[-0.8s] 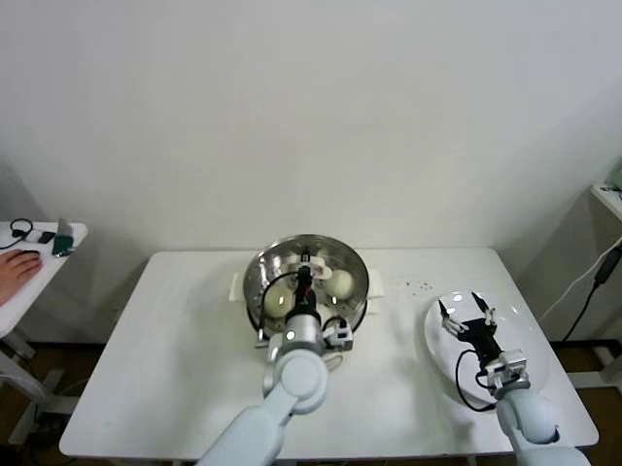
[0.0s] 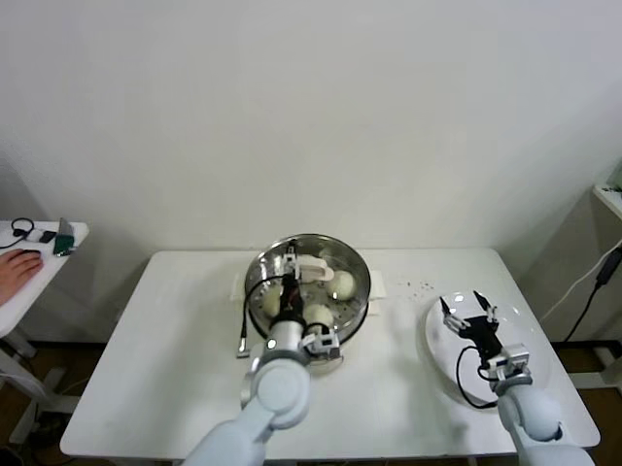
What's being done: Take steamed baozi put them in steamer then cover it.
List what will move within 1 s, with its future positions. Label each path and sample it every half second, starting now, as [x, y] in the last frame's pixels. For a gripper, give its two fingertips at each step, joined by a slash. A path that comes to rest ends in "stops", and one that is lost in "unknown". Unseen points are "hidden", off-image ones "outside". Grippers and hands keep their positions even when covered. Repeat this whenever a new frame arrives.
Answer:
robot's left gripper: [293, 242]/[296, 264] [276, 240]/[289, 270] [193, 258]/[226, 282]

